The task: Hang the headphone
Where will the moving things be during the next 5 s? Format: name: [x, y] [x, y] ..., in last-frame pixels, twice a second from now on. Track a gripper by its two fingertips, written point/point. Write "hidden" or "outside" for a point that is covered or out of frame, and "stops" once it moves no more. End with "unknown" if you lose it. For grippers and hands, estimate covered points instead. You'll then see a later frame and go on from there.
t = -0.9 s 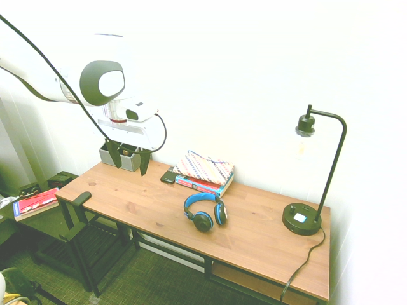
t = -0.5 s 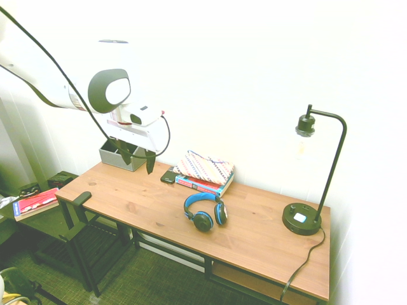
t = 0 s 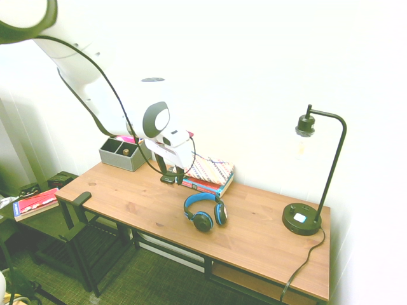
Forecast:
blue and black headphones: [205, 212] [205, 212] [205, 212] [205, 212] [207, 211] [213, 210] [172, 195] [92, 189] [51, 211] [53, 230] [62, 236]
gripper: [181, 182]/[167, 173] [199, 194]/[186, 184] [201, 202]/[189, 191] [200, 200]/[191, 191] [199, 201]/[195, 197] [201, 199]/[200, 198] [171, 179]/[171, 178] [68, 175]/[68, 174] [33, 196]/[33, 196] [34, 227]/[33, 226] [46, 225]/[46, 224]

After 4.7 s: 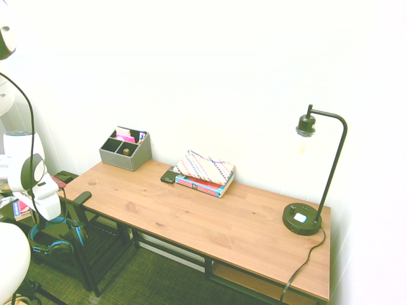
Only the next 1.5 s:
blue and black headphones: [58, 236] [66, 236] [73, 241] [79, 247]
gripper: [42, 226]/[42, 226] [52, 227]/[51, 227] [57, 230]/[56, 229] [61, 217]/[53, 213]

